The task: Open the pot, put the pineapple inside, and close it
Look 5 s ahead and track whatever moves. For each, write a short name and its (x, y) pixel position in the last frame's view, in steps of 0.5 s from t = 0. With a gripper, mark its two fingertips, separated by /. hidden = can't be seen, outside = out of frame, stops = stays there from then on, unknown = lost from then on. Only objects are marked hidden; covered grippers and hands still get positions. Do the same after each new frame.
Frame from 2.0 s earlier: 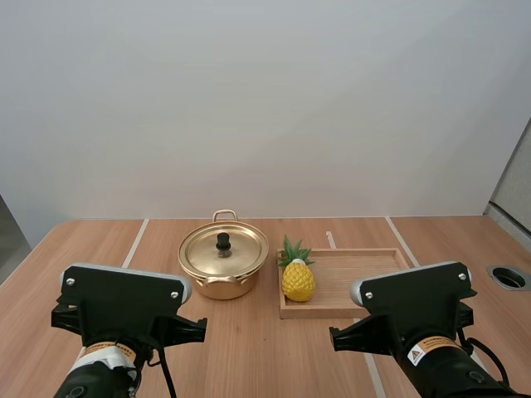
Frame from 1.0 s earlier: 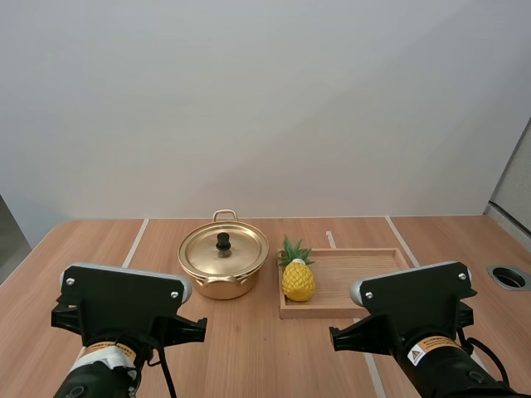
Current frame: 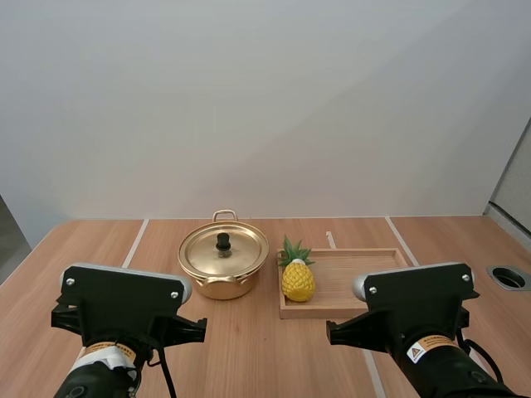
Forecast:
left gripper: (144, 274)/(153, 275) (123, 210)/(134, 211) (81, 113)/(94, 115) (10, 0)/(27, 1) outside (137, 47)/(144, 50) (152, 81)/(159, 83) (177, 138)/(184, 140) (188, 159)/(195, 161) (196, 171)/(203, 173) (203, 183)/(210, 186)
right gripper: (382, 276)/(390, 275) (405, 222)/(414, 222) (426, 125)/(438, 125) (449, 28)/(463, 28) (405, 25)/(415, 23) (375, 73)/(384, 72) (363, 112)/(371, 112) (360, 137)/(368, 136) (359, 145)/(367, 144) (358, 149)/(367, 148) (358, 153)/(366, 152)

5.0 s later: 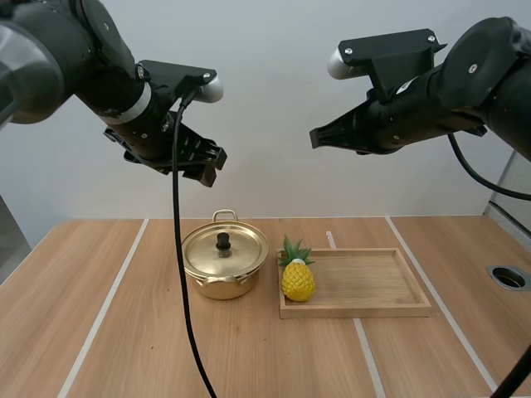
gold pot lid with black knob: (224, 248) (224, 248) (224, 248) (224, 248) (224, 248) (224, 248) (224, 248) (224, 248) (225, 235) (220, 171) (197, 94)
left gripper: (203, 183)/(210, 186) (217, 226)/(222, 228) (221, 235)/(228, 237) (224, 243)/(231, 245) (222, 246)/(233, 248) (218, 245)/(235, 249) (213, 245)/(237, 249) (215, 245)/(235, 248) (219, 232)/(230, 234) (213, 168)/(225, 170) (188, 92)/(201, 95)
right gripper: (358, 153)/(366, 152) (356, 158)/(364, 157) (343, 154)/(361, 156) (338, 152)/(359, 155) (336, 153)/(358, 156) (334, 155)/(357, 158) (333, 157)/(355, 160) (333, 158)/(355, 161) (334, 159)/(355, 162) (333, 160)/(356, 163) (332, 164)/(354, 167)

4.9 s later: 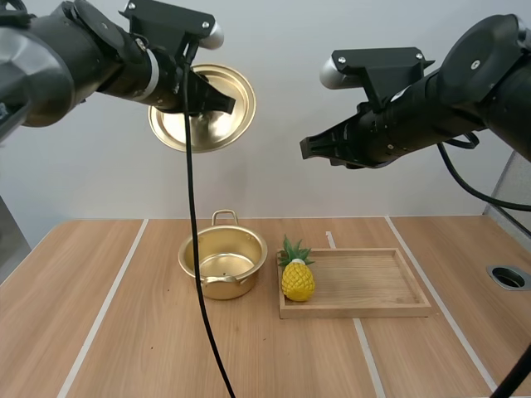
gold pot lid with black knob: (202, 108) (175, 38) (144, 4) (129, 0) stops
left gripper: (193, 106)/(207, 109) (165, 37)/(181, 40) outside outside outside outside outside outside outside outside outside
right gripper: (332, 164)/(354, 167) (331, 165)/(354, 168) (326, 165)/(350, 168) (322, 163)/(347, 167) (310, 182)/(334, 181) (306, 195)/(329, 192) (293, 233)/(315, 230) (298, 261)/(318, 258) (289, 269)/(331, 261) (285, 277)/(333, 266) (285, 289)/(329, 275)

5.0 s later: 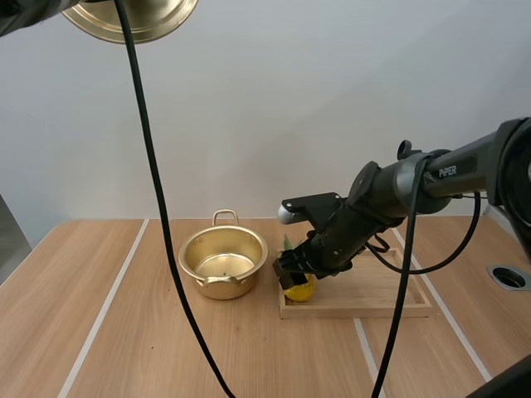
toy pineapple: (297, 273) (297, 273) (300, 271) (304, 268) (305, 241) (306, 213) (307, 185) (307, 156) (296, 154) (277, 168) (235, 198)
right gripper: (285, 289)/(329, 275) (287, 295)/(326, 284) (287, 292)/(327, 280) (290, 287)/(324, 277) (294, 261)/(327, 252) (297, 236)/(330, 227) (301, 211)/(333, 202) (303, 190)/(337, 182) (293, 189)/(327, 182) (279, 199)/(310, 192) (243, 228)/(263, 211)

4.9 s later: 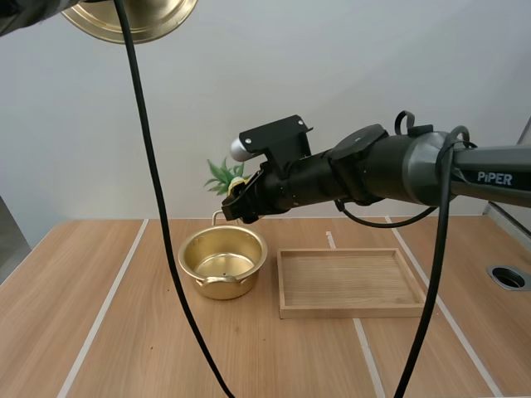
toy pineapple: (237, 192) (227, 225) (226, 237) (226, 246) (227, 249) (227, 251) (225, 250) (224, 253) (226, 261) stops
right gripper: (246, 222)/(265, 206) (233, 250)/(251, 235) (232, 261)/(250, 245) (230, 269)/(250, 253) (227, 271)/(251, 257) (226, 272)/(251, 259) (224, 271)/(249, 258) (221, 270)/(248, 257) (220, 269)/(250, 255) (220, 249)/(251, 232) (241, 199)/(278, 186)

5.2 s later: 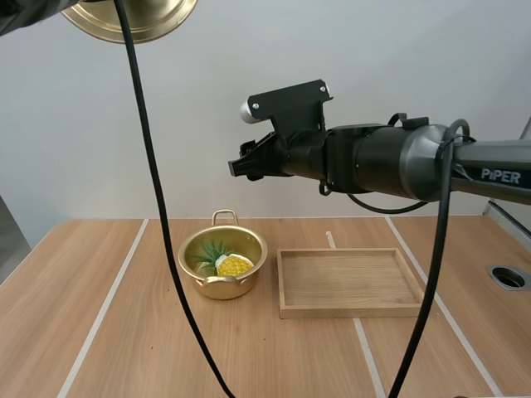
gold pot lid with black knob: (129, 0) (129, 0) (129, 0) (129, 0) (159, 44) (191, 121) (204, 189) (214, 218) (216, 230) (216, 240) (226, 246)
left gripper: outside outside outside outside (170, 70)/(185, 73) (182, 119)/(196, 122) (195, 186)/(209, 188) (206, 214)/(219, 216) (209, 226)/(221, 228) (209, 235)/(221, 238) (219, 242)/(231, 245)
right gripper: (250, 179)/(289, 167) (327, 121)/(372, 115) (373, 84)/(426, 80) (403, 95)/(459, 92) (415, 108)/(472, 106) (411, 113)/(466, 110) (407, 111)/(463, 109) stops

